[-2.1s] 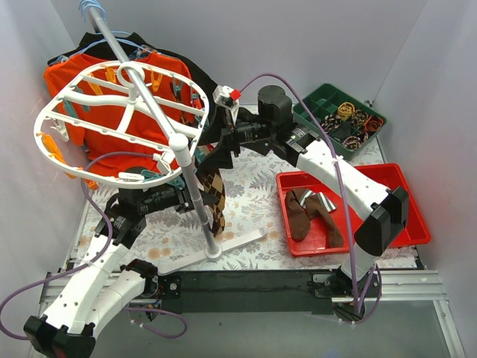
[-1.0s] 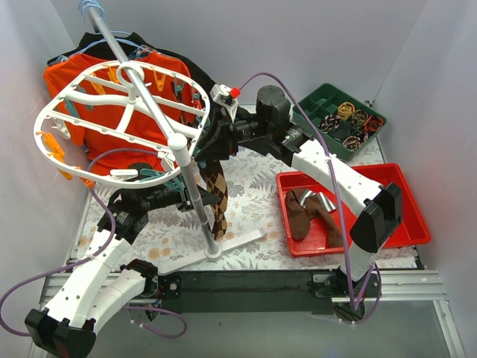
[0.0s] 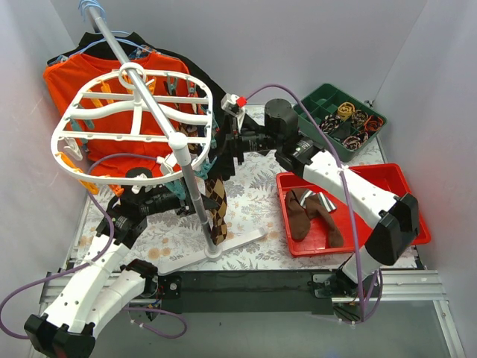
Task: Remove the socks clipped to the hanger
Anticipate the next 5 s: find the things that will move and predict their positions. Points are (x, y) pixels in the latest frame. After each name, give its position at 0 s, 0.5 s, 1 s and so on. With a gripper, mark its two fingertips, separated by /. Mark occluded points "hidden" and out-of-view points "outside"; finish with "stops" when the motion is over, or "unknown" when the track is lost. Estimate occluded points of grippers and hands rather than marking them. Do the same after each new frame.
white clip hanger: (132, 125) (132, 124) (138, 125) (142, 126) stops
brown argyle sock: (216, 207) (216, 205) (218, 206) (231, 208) (254, 200) (299, 187) (317, 199) (312, 206) stops
navy sock with beige and red cuff: (203, 138) (203, 145) (220, 148) (211, 144) (210, 142) (203, 137) (203, 134) (201, 134) (196, 132) stops
navy sock with beige and red cuff: (192, 111) (184, 111) (180, 111) (176, 110) (171, 110) (163, 111) (159, 111) (156, 112) (152, 112) (151, 114) (151, 117)
brown argyle sock: (177, 113) (169, 114) (166, 116) (163, 118) (161, 120) (156, 123) (152, 126) (149, 128) (141, 123) (138, 125) (137, 128)
robot's left gripper: (216, 204)/(216, 203) (216, 204)/(217, 203) (217, 203)/(217, 203) (218, 203)/(218, 202) (215, 204)/(219, 202) (213, 205)/(217, 202) (213, 205)/(217, 203) (207, 209)/(211, 206) (194, 210)/(198, 205) (190, 213)/(193, 208) (188, 215)/(192, 210)
robot's right gripper: (201, 169)/(203, 151) (222, 205)/(225, 188) (220, 223)/(221, 210) (218, 215)/(218, 215) (251, 201)/(251, 201) (311, 175)/(311, 175) (315, 192)/(331, 194) (284, 157)/(304, 154) (218, 154)/(231, 141) (202, 144)/(210, 130) (197, 138)/(199, 135)

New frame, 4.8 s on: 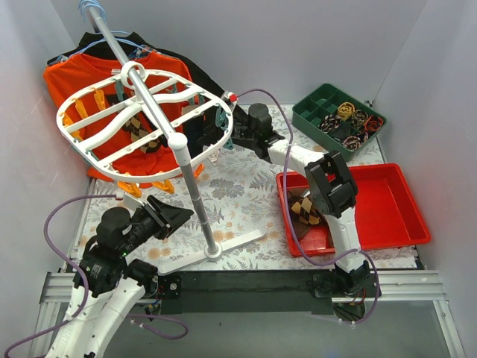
white clip hanger: (145, 125) (146, 125) (147, 125) (147, 125) (143, 126) (145, 126) (142, 127) (133, 122) stops
navy sock with beige and red cuff: (193, 130) (197, 129) (190, 127) (192, 127) (191, 130) (200, 138) (215, 158) (219, 177) (221, 190) (219, 193) (216, 192)
navy sock with beige and red cuff: (150, 115) (152, 120) (151, 119) (152, 124) (150, 124) (149, 120) (170, 115) (207, 112) (221, 132) (226, 134) (214, 131)
brown argyle sock: (136, 127) (138, 131) (135, 128) (135, 133) (131, 130) (136, 133) (158, 125) (188, 102) (208, 114) (212, 114) (205, 114)
robot's left gripper: (188, 215)/(192, 210) (189, 215)/(192, 211) (190, 216)/(193, 211) (190, 218)/(194, 214) (189, 220)/(193, 216) (189, 221)/(193, 217) (196, 221)/(200, 217) (203, 213)/(207, 210) (208, 208)/(212, 205) (212, 204)/(215, 203) (214, 207)/(215, 206)
robot's right gripper: (198, 141)/(202, 132) (200, 141)/(200, 141) (206, 146)/(214, 135) (196, 132)/(204, 118) (180, 133)/(181, 133) (197, 143)/(197, 143) (213, 164)/(213, 164) (216, 187)/(216, 187) (218, 199)/(218, 199) (215, 204)/(215, 204) (215, 204)/(217, 201)

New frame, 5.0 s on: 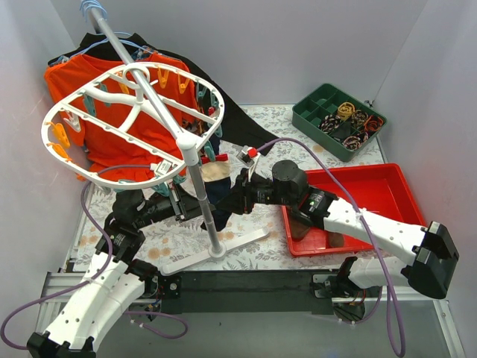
navy sock with beige and red cuff: (216, 192) (216, 193) (216, 193) (216, 193) (216, 195) (216, 196) (215, 198) (213, 221) (215, 221) stops
navy sock with beige and red cuff: (213, 131) (215, 130) (217, 129) (219, 128) (221, 132) (223, 135) (225, 138) (215, 124) (212, 124) (206, 120) (202, 118)
brown argyle sock: (204, 114) (206, 114) (207, 114) (209, 114) (211, 116) (213, 118) (215, 119) (204, 114) (197, 113) (190, 114) (186, 116)
robot's right gripper: (215, 204)/(217, 201) (213, 179)/(227, 163) (212, 157)/(223, 137) (207, 167)/(210, 143) (201, 167)/(202, 145) (200, 159)/(200, 148) (201, 154)/(201, 152) (201, 161)/(202, 149) (211, 179)/(214, 159) (229, 230)/(229, 209) (226, 227)/(229, 209)

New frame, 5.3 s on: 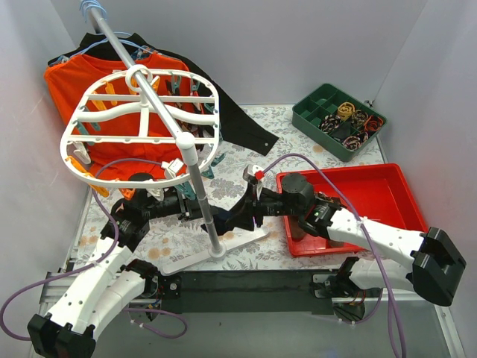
navy sock with beige and red cuff: (218, 220) (235, 215) (289, 193) (318, 202) (328, 213) (331, 217) stops
navy sock with beige and red cuff: (200, 117) (200, 117) (203, 119) (205, 119) (206, 119) (207, 120) (209, 121) (214, 129) (225, 147) (236, 176) (233, 201)
brown argyle sock: (185, 117) (185, 117) (187, 118) (188, 119) (190, 119) (190, 118) (190, 117) (191, 116) (197, 119) (219, 144) (232, 169)
robot's left gripper: (217, 211)/(218, 210) (216, 211)/(219, 209) (210, 212)/(213, 210) (204, 213)/(208, 211) (198, 215)/(203, 212) (194, 220)/(198, 217) (193, 222)/(197, 220) (193, 223)/(197, 221) (197, 219)/(201, 217) (207, 215)/(211, 213) (211, 211)/(214, 210)
robot's right gripper: (225, 222)/(227, 214) (232, 216)/(232, 216) (287, 187)/(287, 187) (319, 198)/(333, 201) (282, 164)/(308, 160) (217, 143)/(235, 133) (197, 134)/(211, 127) (207, 131)/(207, 131) (221, 145)/(221, 145) (236, 182)/(236, 182) (227, 221)/(227, 221)

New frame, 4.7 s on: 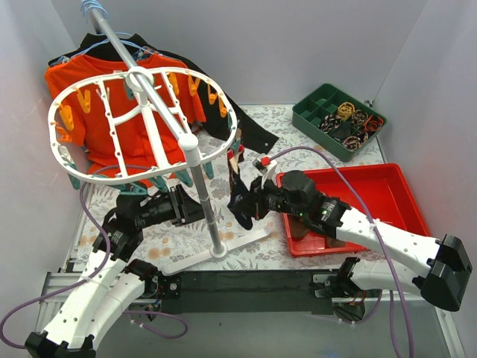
white clip hanger: (143, 124) (144, 118) (142, 119) (141, 117) (137, 116) (135, 116) (137, 116) (136, 117) (138, 117) (140, 118) (142, 119)
navy sock with beige and red cuff: (238, 191) (228, 209) (223, 208) (222, 205) (223, 205) (224, 204) (224, 205) (224, 207) (223, 208) stops
brown argyle sock: (235, 163) (230, 175) (233, 178) (232, 169) (230, 166) (229, 166) (230, 168) (230, 168) (230, 170) (232, 172) (235, 174)
robot's left gripper: (209, 213)/(213, 212) (212, 210)/(215, 209) (214, 208)/(217, 207) (216, 205)/(219, 203) (216, 196)/(219, 193) (217, 196)/(218, 195) (218, 199)/(219, 199) (218, 201)/(219, 200) (218, 202)/(219, 202) stops
robot's right gripper: (233, 206)/(233, 206) (224, 226)/(224, 226) (215, 222)/(215, 222) (212, 219)/(212, 219) (214, 221)/(214, 221) (217, 227)/(225, 217) (234, 192)/(248, 176) (218, 189)/(224, 166) (214, 189)/(217, 168) (211, 178)/(213, 168) (212, 173)/(212, 170)

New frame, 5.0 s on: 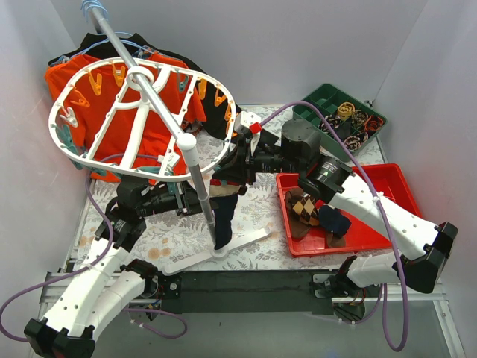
navy sock with beige and red cuff: (223, 212) (222, 216) (221, 217) (221, 216) (221, 214) (224, 214) (258, 204) (305, 210) (336, 222) stops
robot's right gripper: (212, 173)/(212, 170) (213, 174)/(213, 170) (213, 179)/(216, 166) (222, 201)/(228, 177) (229, 222)/(233, 201) (221, 214)/(221, 214) (253, 202)/(253, 202) (330, 188)/(330, 188) (308, 189)/(338, 186) (238, 186)/(253, 168) (228, 181)/(238, 164)

